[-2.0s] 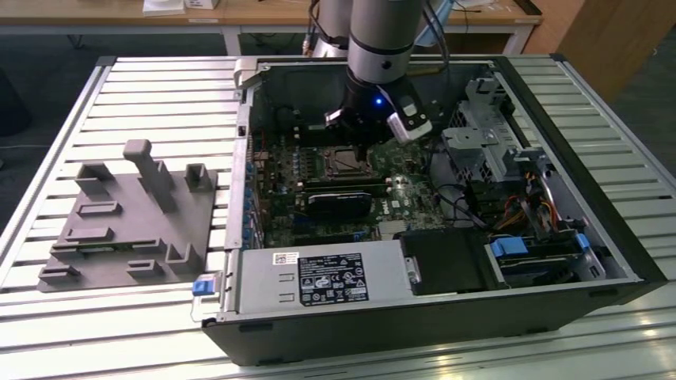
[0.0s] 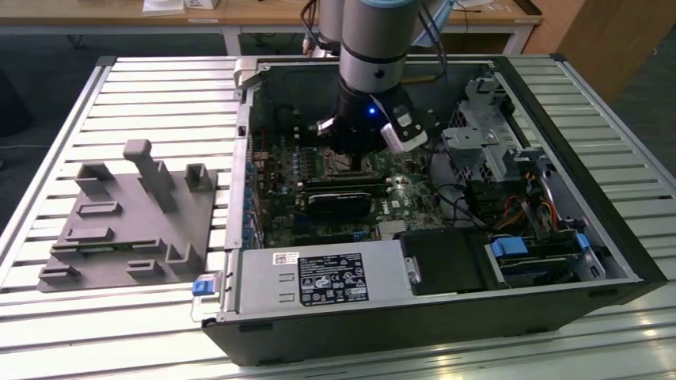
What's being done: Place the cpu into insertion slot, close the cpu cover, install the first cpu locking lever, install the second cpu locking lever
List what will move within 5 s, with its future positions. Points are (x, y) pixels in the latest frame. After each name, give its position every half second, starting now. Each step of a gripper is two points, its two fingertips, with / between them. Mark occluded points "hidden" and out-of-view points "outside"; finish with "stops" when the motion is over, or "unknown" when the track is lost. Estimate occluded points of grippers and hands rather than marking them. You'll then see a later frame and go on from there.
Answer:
gripper: (354, 172)/(354, 172) (345, 173)/(345, 173) (342, 170)/(342, 170) (339, 172)/(338, 172) (336, 175)/(336, 175) (336, 178)/(335, 178) (335, 179)/(335, 179) (333, 180)/(333, 180) stops

